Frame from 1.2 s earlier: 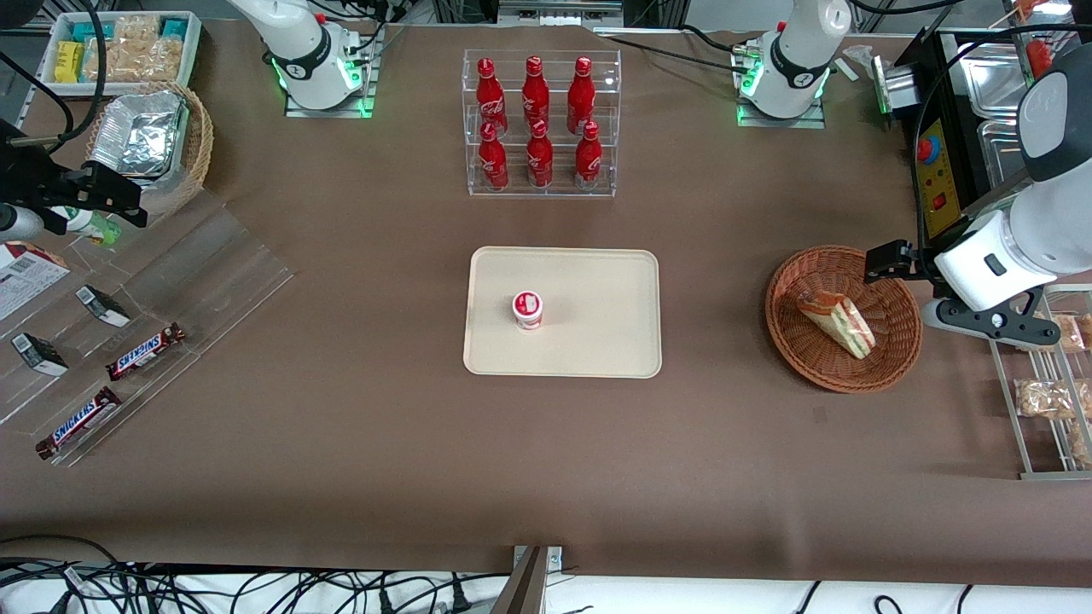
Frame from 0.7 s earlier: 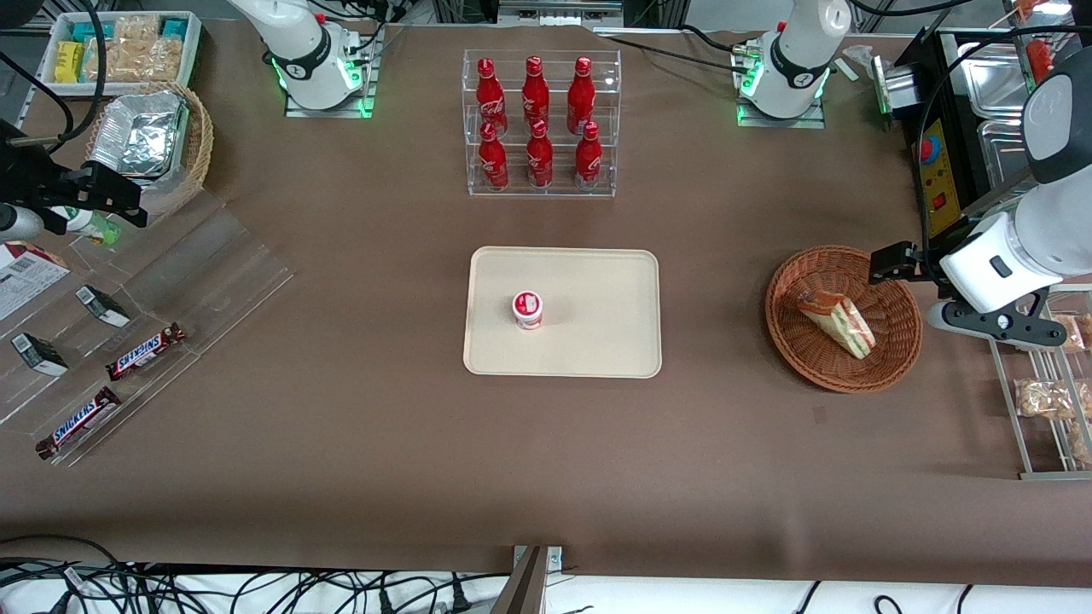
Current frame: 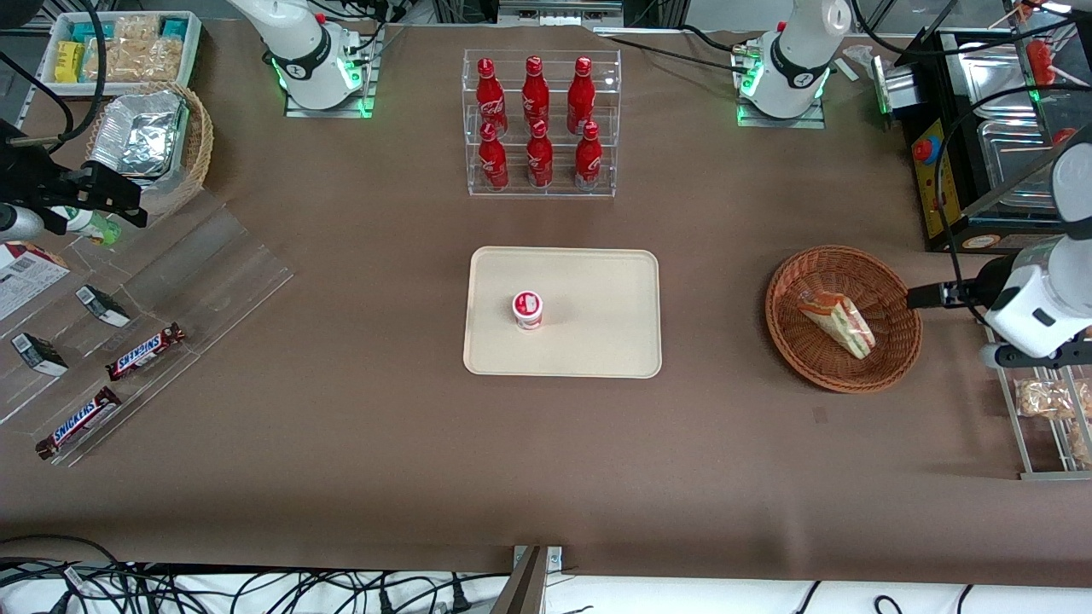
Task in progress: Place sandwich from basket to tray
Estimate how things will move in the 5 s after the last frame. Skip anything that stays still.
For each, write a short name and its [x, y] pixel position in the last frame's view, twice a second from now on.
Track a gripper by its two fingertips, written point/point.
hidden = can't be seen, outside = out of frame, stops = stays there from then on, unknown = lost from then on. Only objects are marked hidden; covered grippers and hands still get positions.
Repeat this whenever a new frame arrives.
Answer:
wrapped triangular sandwich: [840, 322] [840, 322] [840, 322] [840, 322] [840, 322] [838, 323] [836, 326] [830, 328] [811, 323] [736, 315] [652, 307]
gripper: [910, 304]/[972, 299] [879, 342]/[931, 318] [848, 344]/[892, 314] [837, 333]/[876, 303] [825, 329]/[862, 299] [818, 324]/[854, 294] [825, 318]/[840, 305] [825, 313]/[842, 302] [796, 292]/[819, 285] [690, 274]/[713, 272] [633, 274]/[655, 275]

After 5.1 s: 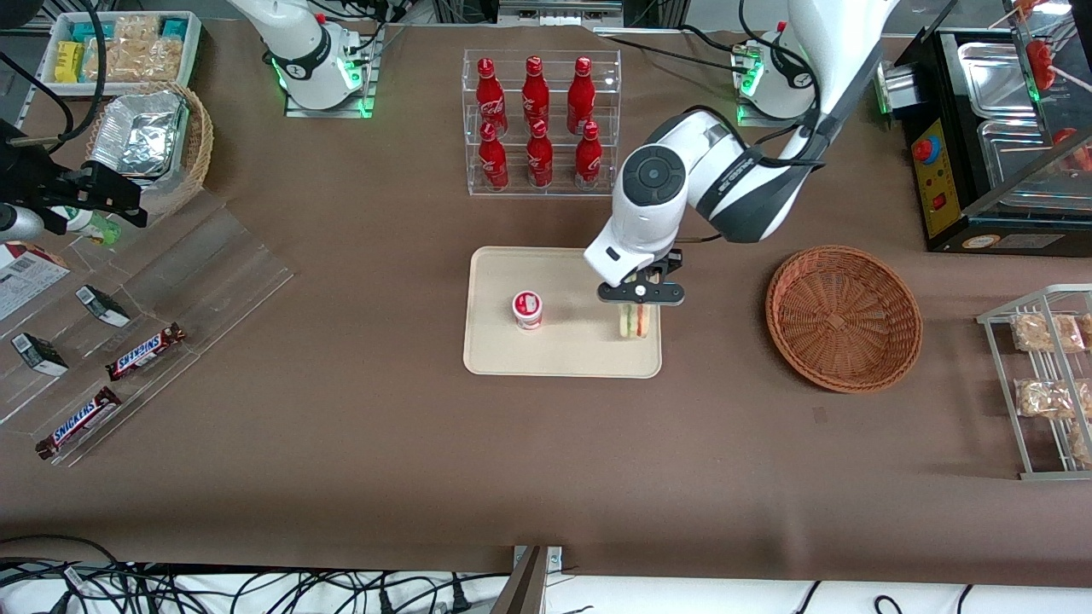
wrapped triangular sandwich: [635, 305] [618, 311] [610, 315] stops
gripper: [624, 276]/[645, 276] [606, 287]/[626, 287] [600, 294]/[620, 293] [595, 293]/[619, 293] [584, 296]/[630, 294] [607, 301]/[660, 287] [653, 329]/[708, 308] [700, 345]/[756, 322] [766, 347]/[827, 331] [846, 357]/[910, 351] [880, 358]/[949, 361]

